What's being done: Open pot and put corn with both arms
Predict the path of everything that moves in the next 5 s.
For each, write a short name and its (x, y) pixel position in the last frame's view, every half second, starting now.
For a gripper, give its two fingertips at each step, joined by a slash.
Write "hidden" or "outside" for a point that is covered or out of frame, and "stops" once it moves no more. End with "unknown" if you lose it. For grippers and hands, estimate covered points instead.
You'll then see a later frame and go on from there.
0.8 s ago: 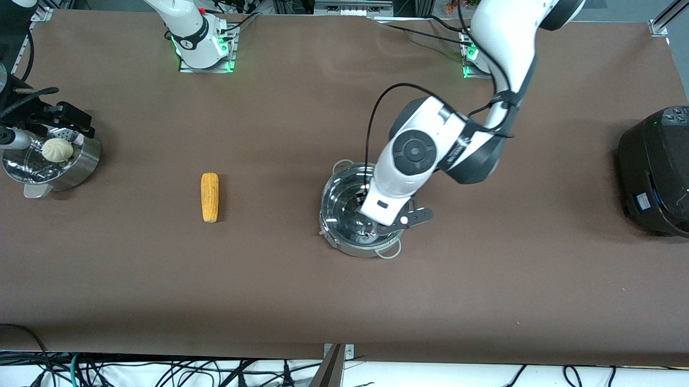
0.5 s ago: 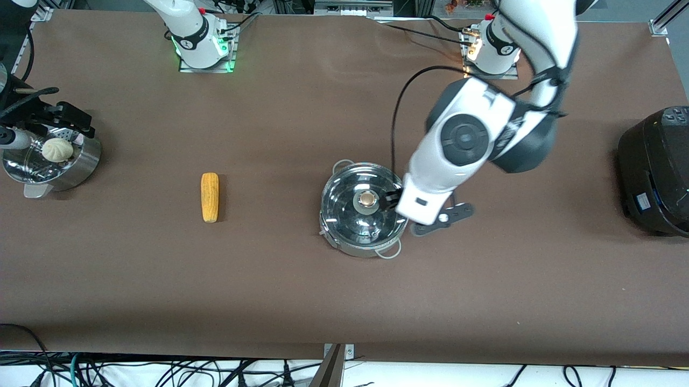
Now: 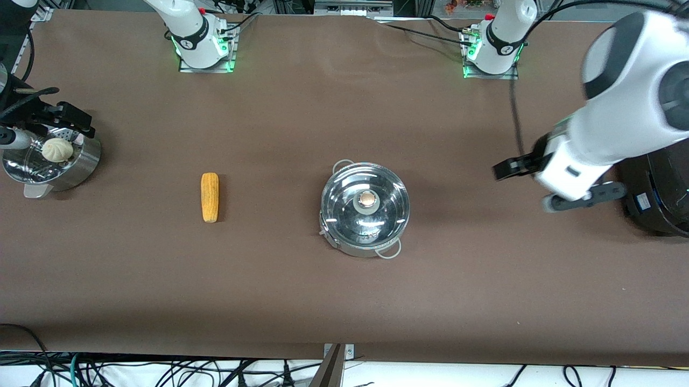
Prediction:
glass pot lid with knob: (366, 204) (366, 204) (366, 204) (366, 204) (366, 204) (366, 204) (366, 204) (366, 204) (366, 204) (366, 204) (384, 197)
robot's left gripper: (498, 175)/(538, 167) (568, 147)/(608, 141) (564, 147)/(605, 141) (564, 147)/(606, 141) (538, 146)/(579, 143) (421, 172)/(457, 166) (360, 194)/(393, 183) (353, 203)/(384, 191) (352, 207)/(382, 196) (358, 206)/(374, 200) (373, 197)/(390, 190)
robot's right gripper: (49, 133)/(91, 134) (49, 133)/(91, 134) (49, 133)/(91, 134) (81, 137)/(121, 136) (157, 170)/(188, 169) (183, 187)/(210, 187) (191, 193)/(217, 194) (204, 198)/(217, 198) (205, 202)/(214, 203) (190, 204)/(201, 204) (198, 194)/(209, 194)

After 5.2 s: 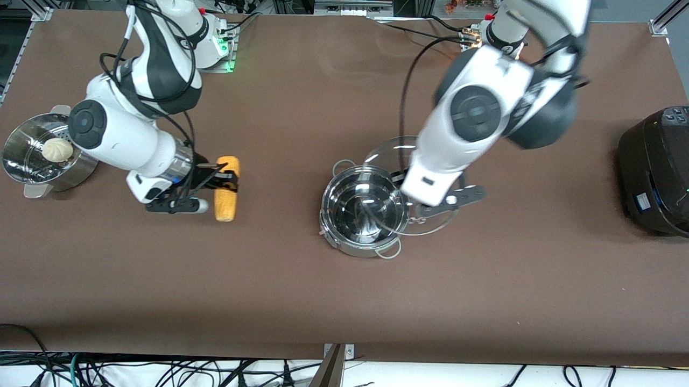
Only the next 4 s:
yellow corn cob: (226, 189) (314, 195) (364, 200) (378, 207) stops
glass pot lid with knob: (411, 186) (512, 181) (541, 180) (522, 192) (514, 198) stops
robot's left gripper: (405, 185)/(424, 179) (520, 176)/(541, 175) (550, 179)/(567, 179) (522, 189)/(537, 189) (512, 196)/(530, 196) (532, 183)/(565, 184) (582, 136)/(624, 134) (586, 132)/(629, 128) (585, 132)/(628, 128)
robot's right gripper: (223, 189)/(234, 189) (316, 193)/(326, 192) (364, 203)/(374, 202) (373, 205)/(389, 203) (369, 206)/(396, 199) (333, 196)/(363, 189) (242, 178)/(275, 177) (115, 162)/(154, 163) (32, 143)/(72, 149)

